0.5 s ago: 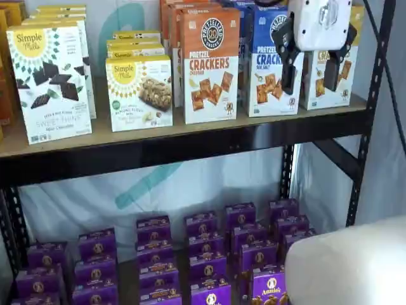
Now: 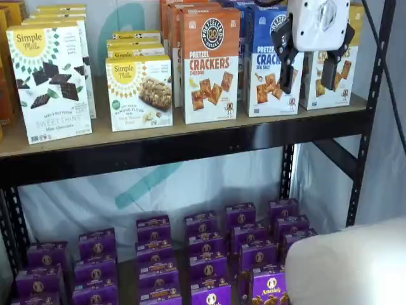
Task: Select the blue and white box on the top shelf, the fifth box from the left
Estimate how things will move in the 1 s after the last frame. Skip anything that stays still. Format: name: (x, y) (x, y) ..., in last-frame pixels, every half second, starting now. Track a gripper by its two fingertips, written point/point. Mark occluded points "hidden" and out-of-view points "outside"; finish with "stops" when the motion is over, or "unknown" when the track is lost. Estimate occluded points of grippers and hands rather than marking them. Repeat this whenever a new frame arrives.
robot gripper: (287, 93)/(329, 90) (276, 72)/(317, 69) (267, 50)/(306, 46)

